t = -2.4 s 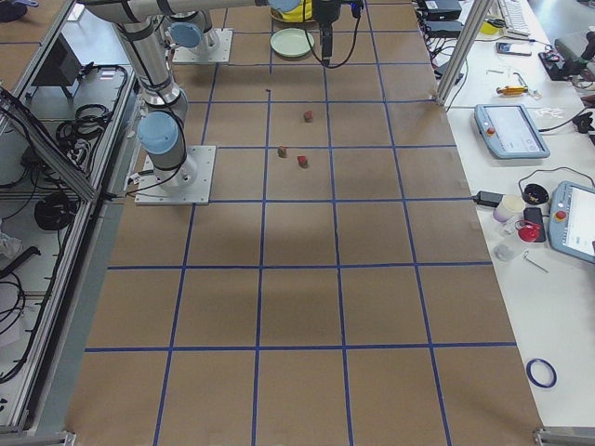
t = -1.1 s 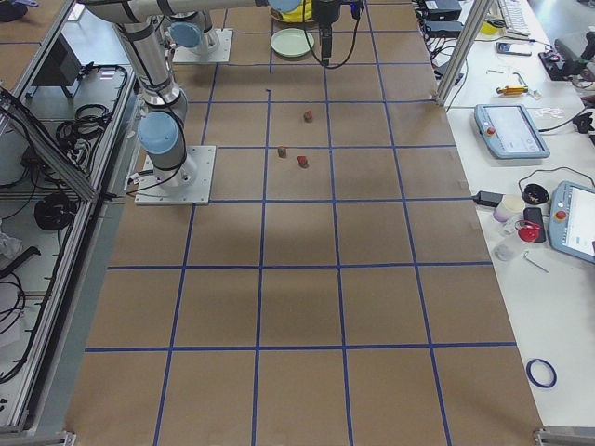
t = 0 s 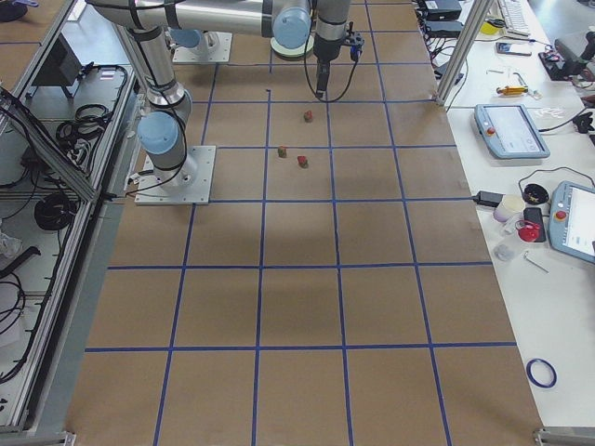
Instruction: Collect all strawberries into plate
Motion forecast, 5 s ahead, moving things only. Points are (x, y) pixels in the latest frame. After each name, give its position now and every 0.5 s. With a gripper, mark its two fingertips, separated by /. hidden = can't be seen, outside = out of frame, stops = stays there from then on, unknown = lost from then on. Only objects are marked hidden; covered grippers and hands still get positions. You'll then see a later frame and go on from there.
red strawberry: (302, 162) (302, 162) (302, 162) (302, 162) (307, 156) (312, 151) (312, 132) (302, 100) (298, 92) (297, 93) hidden
robot's right gripper: (320, 77)/(319, 96) (308, 124)/(306, 143) (302, 147)/(302, 166) (303, 151)/(302, 169) (300, 158)/(300, 166) (312, 148)/(312, 155) (316, 111)/(315, 118) (301, 89)/(300, 95) (299, 92)/(298, 98) (298, 88)/(297, 98) (301, 95)/(299, 111)

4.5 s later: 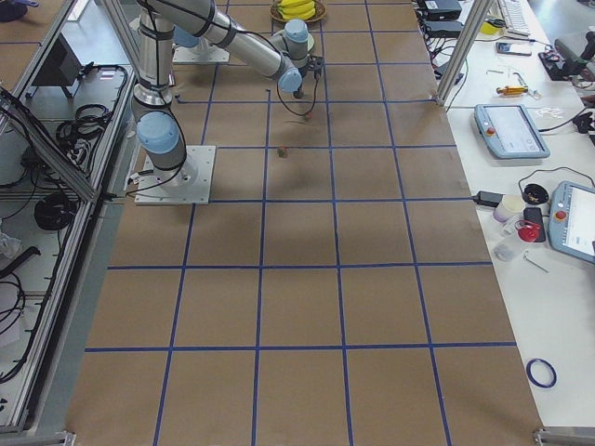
strawberry with green top: (282, 151) (282, 151) (282, 151) (282, 151) (282, 151) (282, 151) (291, 138) (301, 123) (303, 96) (304, 80) (300, 82)
robot's right gripper: (298, 88)/(297, 98) (301, 94)/(299, 110) (299, 120)/(299, 136) (283, 135)/(286, 152) (279, 142)/(281, 156) (279, 147)/(280, 157) (286, 146)/(286, 152) (302, 119)/(302, 126) (308, 83)/(307, 89) (301, 76)/(300, 82) (298, 75)/(296, 87)

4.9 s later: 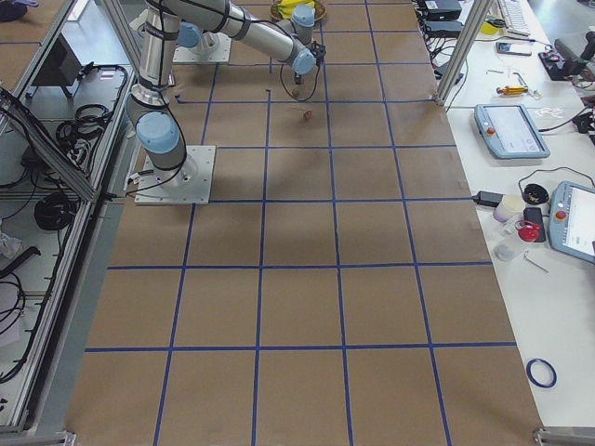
red strawberry: (308, 116) (308, 116) (308, 116) (308, 116) (308, 116) (309, 112) (312, 96) (314, 91) (316, 87) stops
robot's right gripper: (298, 78)/(297, 85) (303, 71)/(299, 87) (305, 97)/(301, 111) (308, 110)/(303, 123) (309, 115)/(306, 124) (311, 113)/(310, 119) (313, 91)/(311, 97) (311, 82)/(310, 88) (314, 79)/(311, 92) (317, 73)/(311, 91) (320, 65)/(314, 83)

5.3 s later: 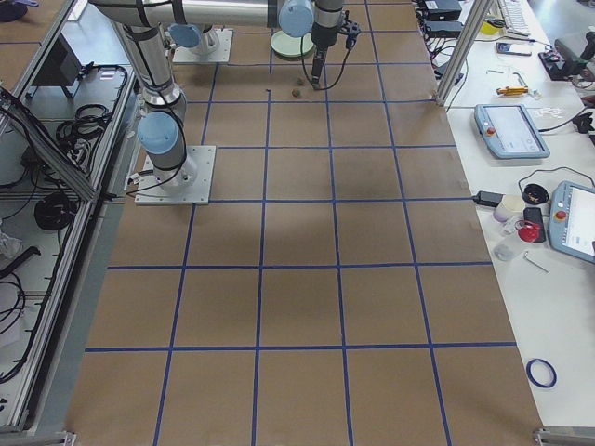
strawberry with green top: (300, 82) (300, 82) (300, 82) (300, 82) (300, 82) (300, 82) (300, 72) (299, 58) (293, 48) stops
robot's left gripper: outside outside (314, 10)/(315, 23) (318, 42)/(320, 54) (305, 68)/(306, 80) (299, 76)/(300, 86) (304, 76)/(304, 81) (299, 54)/(299, 60) (290, 41)/(289, 46) (295, 37)/(294, 50) (311, 46)/(314, 58)
robot's right gripper: (324, 67)/(320, 84) (321, 63)/(321, 80) (310, 58)/(311, 76) stops

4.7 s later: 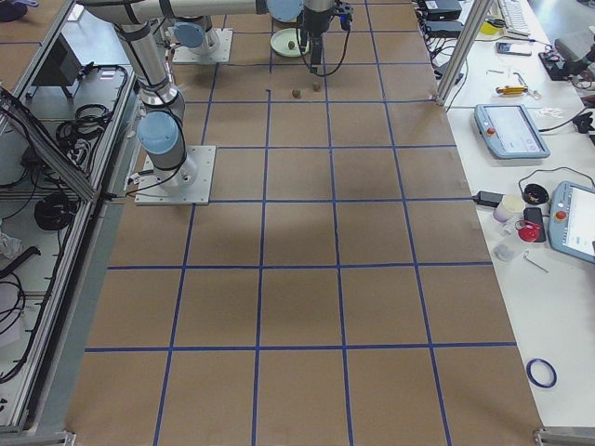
red strawberry: (316, 86) (316, 86) (316, 86) (315, 84) (310, 74) (304, 64) (295, 55) (286, 46) stops
robot's left gripper: (304, 38)/(305, 52) (317, 57)/(321, 69) (317, 78)/(323, 89) (316, 85)/(318, 90) (311, 70)/(312, 75) (293, 52)/(292, 57) (287, 45)/(286, 53) (294, 39)/(292, 53) (299, 58)/(301, 71) (297, 81)/(298, 93) (296, 88)/(297, 97)

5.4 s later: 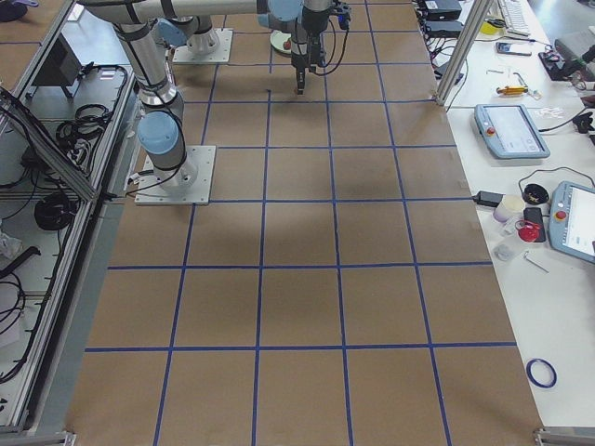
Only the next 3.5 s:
red strawberry: (298, 91) (296, 68) (292, 51) (286, 37) stops
robot's left gripper: (300, 86)/(300, 91) (298, 59)/(297, 65) (294, 32)/(293, 37) (290, 25)/(288, 30) (307, 12)/(306, 23) outside outside outside
robot's right gripper: (310, 54)/(312, 72) (310, 54)/(312, 72) (310, 54)/(312, 72) (310, 54)/(312, 72) (310, 54)/(312, 72) (310, 54)/(312, 72) (312, 53)/(314, 70) (319, 43)/(321, 61)

